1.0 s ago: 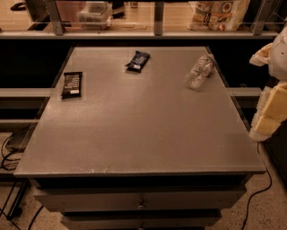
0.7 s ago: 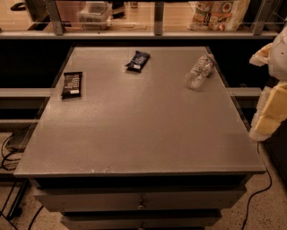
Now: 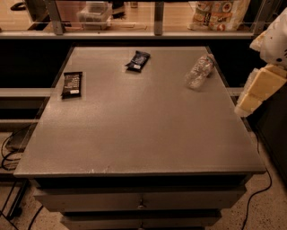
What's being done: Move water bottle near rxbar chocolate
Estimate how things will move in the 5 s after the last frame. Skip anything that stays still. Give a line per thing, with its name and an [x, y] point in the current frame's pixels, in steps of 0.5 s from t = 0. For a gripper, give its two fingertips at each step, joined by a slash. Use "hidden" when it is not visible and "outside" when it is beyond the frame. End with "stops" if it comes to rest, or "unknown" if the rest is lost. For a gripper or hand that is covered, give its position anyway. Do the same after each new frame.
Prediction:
clear plastic water bottle: [200, 72] [200, 72] [200, 72] [200, 72] [200, 72] [200, 72] [200, 72] [200, 72] [200, 72] [197, 69] [194, 66]
robot gripper: [239, 113]/[251, 46] [234, 109]/[251, 47] [222, 96]/[256, 49] [217, 86]/[255, 46] [214, 83]/[254, 45] [201, 69]/[245, 46] [181, 56]/[227, 46] [171, 59]/[218, 53] [167, 63]/[215, 60] [173, 68]/[207, 66] [178, 74]/[199, 72]

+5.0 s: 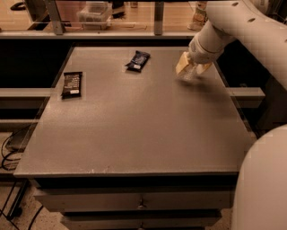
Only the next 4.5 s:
clear plastic water bottle: [194, 66] [188, 58] [182, 51] [174, 45] [161, 43] [139, 54] [116, 66] [101, 78] [85, 90] [87, 90]
robot gripper: [178, 74]/[199, 72] [175, 68]/[194, 66] [172, 63]/[190, 60] [168, 59]/[184, 55] [161, 57]/[175, 52] [141, 69]/[154, 63] [121, 81]/[134, 74] [104, 91]/[116, 84] [87, 102]/[99, 93] [87, 105]/[99, 96]

